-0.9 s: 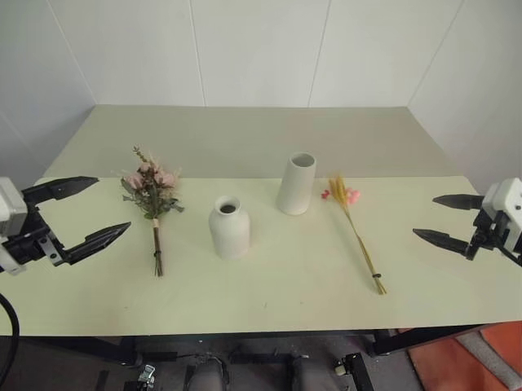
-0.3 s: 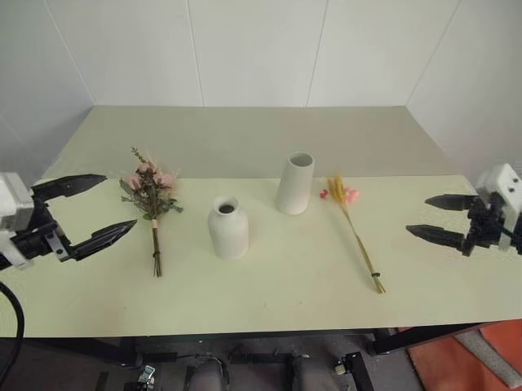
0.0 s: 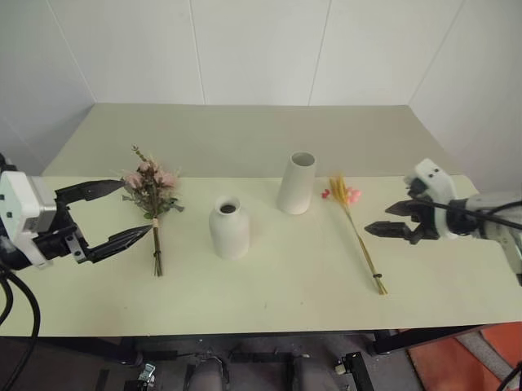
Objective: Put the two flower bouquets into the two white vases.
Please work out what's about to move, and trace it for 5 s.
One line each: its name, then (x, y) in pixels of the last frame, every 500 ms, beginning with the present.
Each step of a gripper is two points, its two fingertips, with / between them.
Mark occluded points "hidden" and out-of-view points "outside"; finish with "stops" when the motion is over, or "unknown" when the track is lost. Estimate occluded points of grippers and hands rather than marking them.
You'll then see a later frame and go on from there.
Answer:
yellow wheat bouquet with pink flowers: (351, 222) (351, 222) (351, 222) (374, 120) (398, 24) (352, 38) (333, 71) (321, 110) (322, 116) stops
left gripper: (126, 182)/(153, 226) (136, 195)/(164, 235) (132, 200)/(162, 241) (129, 194)/(159, 235) (127, 187)/(156, 228) (126, 190)/(154, 232) (120, 189)/(152, 228) (113, 186)/(149, 221) (121, 195)/(144, 206) (152, 211)/(161, 214) (164, 219)/(170, 222)
right gripper: (384, 211)/(364, 228) (369, 218)/(347, 231) (352, 226)/(344, 231) (371, 131)/(365, 133) (395, 26)/(388, 24) (345, 48)/(339, 46) (330, 88)/(314, 91) (323, 132)/(295, 142) (352, 149)/(326, 169) (378, 152)/(356, 180) (388, 159)/(366, 186)

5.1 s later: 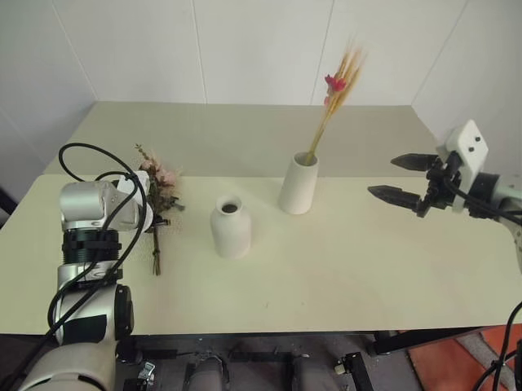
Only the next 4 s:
pink rose bouquet: (156, 199) (123, 128) (91, 33) (169, 54) (199, 72) (214, 89) (193, 116) (213, 145) (212, 145)
left gripper: (166, 220)/(170, 222) (150, 183)/(157, 185) (125, 55)/(130, 54) (194, 94)/(200, 97) (220, 119)/(225, 122) (231, 146)/(236, 151) (219, 169)/(235, 195) (207, 172)/(223, 204) (140, 175)/(157, 213)
right gripper: (390, 161)/(367, 188) (426, 172)/(406, 204) (418, 183)/(399, 215) (425, 191)/(402, 221) (427, 192)/(404, 222) (428, 193)/(404, 223) (424, 190)/(400, 220) (416, 187)/(392, 217) (416, 188)/(393, 218)

